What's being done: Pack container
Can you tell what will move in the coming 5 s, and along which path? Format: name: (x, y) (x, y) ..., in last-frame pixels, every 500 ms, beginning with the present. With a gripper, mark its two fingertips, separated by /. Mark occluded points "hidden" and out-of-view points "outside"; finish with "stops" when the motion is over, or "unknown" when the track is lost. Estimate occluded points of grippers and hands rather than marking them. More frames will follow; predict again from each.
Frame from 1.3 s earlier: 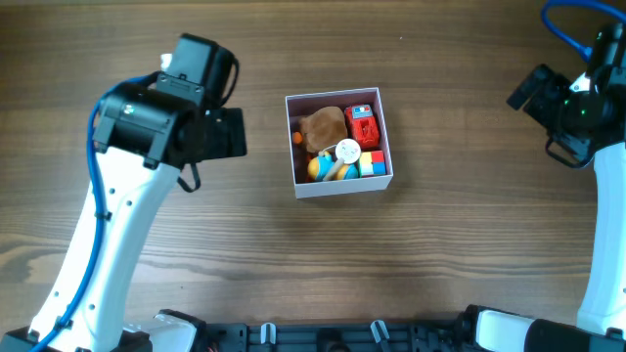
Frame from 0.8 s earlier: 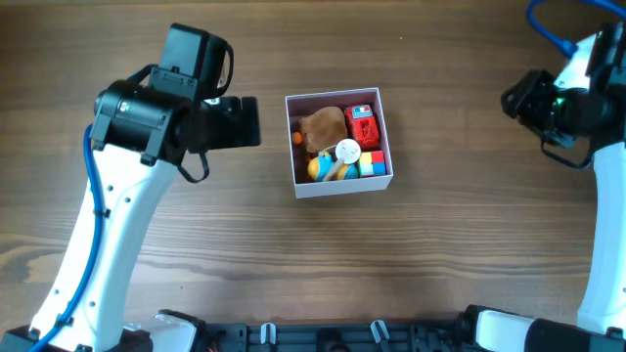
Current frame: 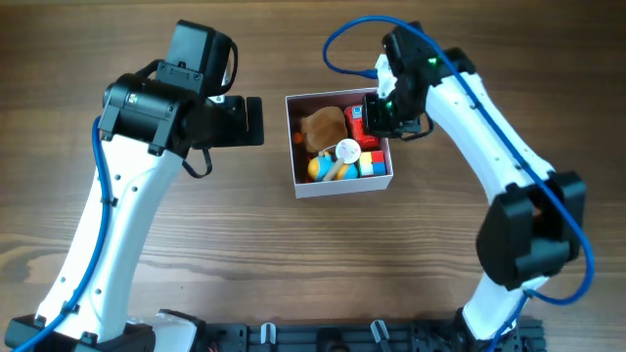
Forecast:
robot's right gripper: (369, 132)/(369, 132) (366, 116)/(366, 116) (368, 116)/(369, 116) (369, 119)/(369, 119) (376, 108)/(376, 108) (434, 90)/(434, 90) (473, 113)/(531, 114) (541, 182)/(619, 182) (515, 148)/(577, 170) (486, 196)/(529, 222) (477, 203)/(516, 228)

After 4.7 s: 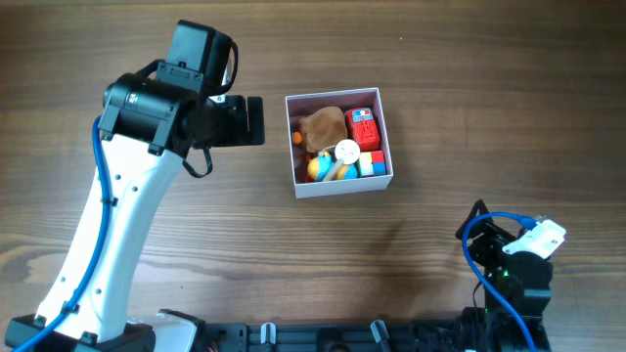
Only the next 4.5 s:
robot's left gripper: (197, 126)/(255, 124) (197, 126)/(255, 124) (197, 126)/(255, 124) (162, 89)/(225, 82) (121, 164)/(176, 147) (154, 194)/(203, 186) (161, 194)/(208, 188) stops

